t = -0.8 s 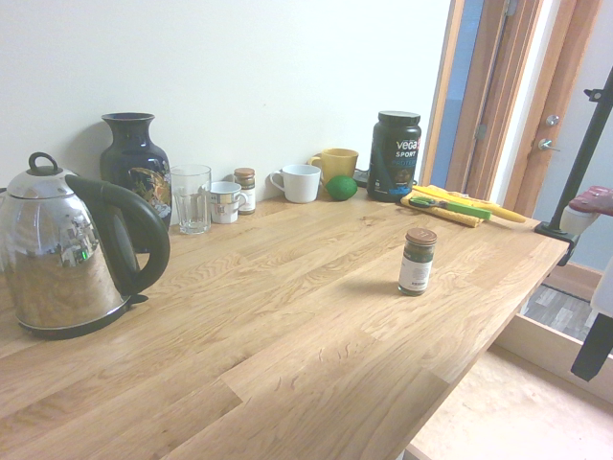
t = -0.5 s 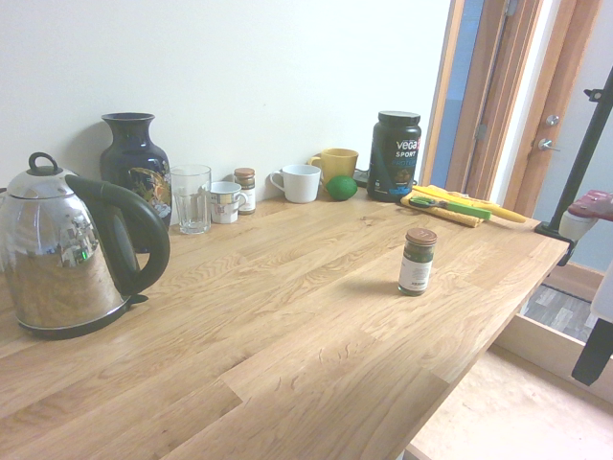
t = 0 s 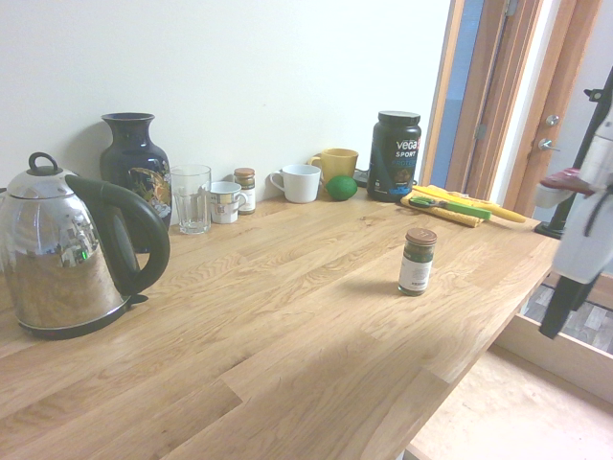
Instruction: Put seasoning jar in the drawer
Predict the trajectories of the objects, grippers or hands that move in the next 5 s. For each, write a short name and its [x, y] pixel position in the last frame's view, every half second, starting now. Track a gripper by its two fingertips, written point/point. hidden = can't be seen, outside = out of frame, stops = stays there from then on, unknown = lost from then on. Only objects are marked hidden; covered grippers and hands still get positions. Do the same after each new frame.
seasoning jar with copper lid: [417, 262] [417, 262] [417, 262] [417, 262] [417, 262] [417, 262] [419, 250] [474, 253] [541, 297] [589, 358] [571, 388]
robot gripper with black fingers: [547, 335]/[573, 310] [466, 296]/[495, 277] [429, 293]/[459, 275] [407, 290]/[436, 273] [409, 288]/[432, 275] [410, 288]/[430, 277] [410, 277]/[431, 267] [463, 284]/[483, 272] [534, 332]/[550, 316] [590, 395]/[602, 376] [570, 420]/[583, 404]

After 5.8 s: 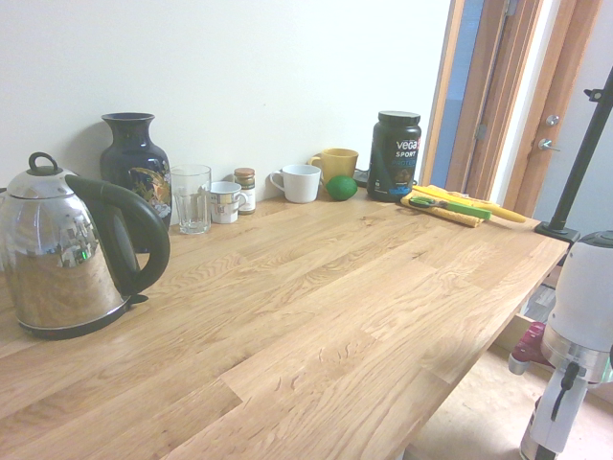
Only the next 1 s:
robot gripper with black fingers: [538, 458]/[552, 448] [543, 458]/[558, 444] [547, 458]/[565, 440]

